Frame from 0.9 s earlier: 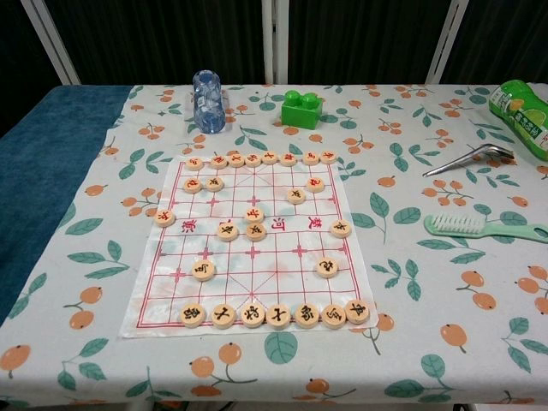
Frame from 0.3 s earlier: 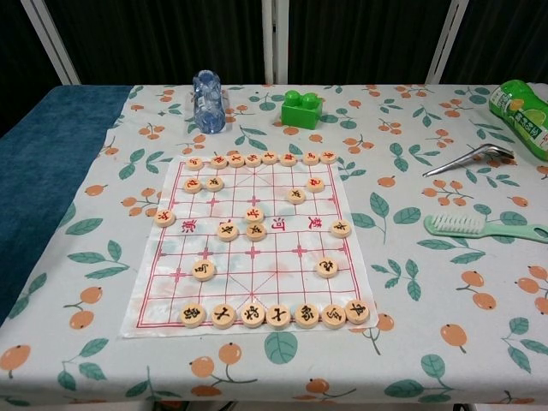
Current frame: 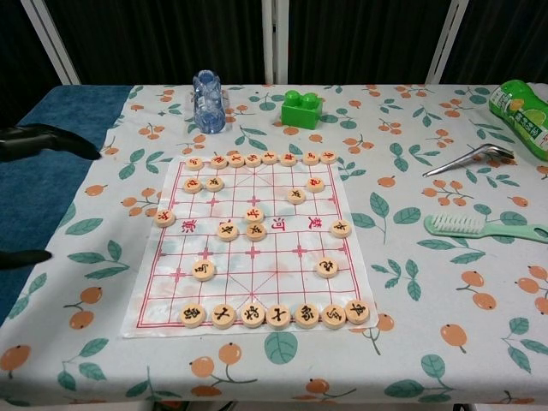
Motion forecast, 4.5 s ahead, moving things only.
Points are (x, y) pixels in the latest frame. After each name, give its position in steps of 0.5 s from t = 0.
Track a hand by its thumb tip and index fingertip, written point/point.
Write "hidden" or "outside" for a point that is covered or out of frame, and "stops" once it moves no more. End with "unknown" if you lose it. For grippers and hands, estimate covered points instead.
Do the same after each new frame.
wooden xiangqi piece with black horse character: (203, 270) (203, 270) (203, 270) (203, 270) (203, 270) (204, 265) (197, 254) (181, 237) stops
left robot hand: (51, 255)/(99, 157) (158, 296)/(206, 218) (188, 291)/(222, 240) (192, 285)/(211, 250) (193, 287)/(209, 257) (197, 278)/(211, 254) (192, 264)/(205, 243) (177, 247)/(188, 227) (176, 244)/(187, 223) (177, 243)/(192, 221)

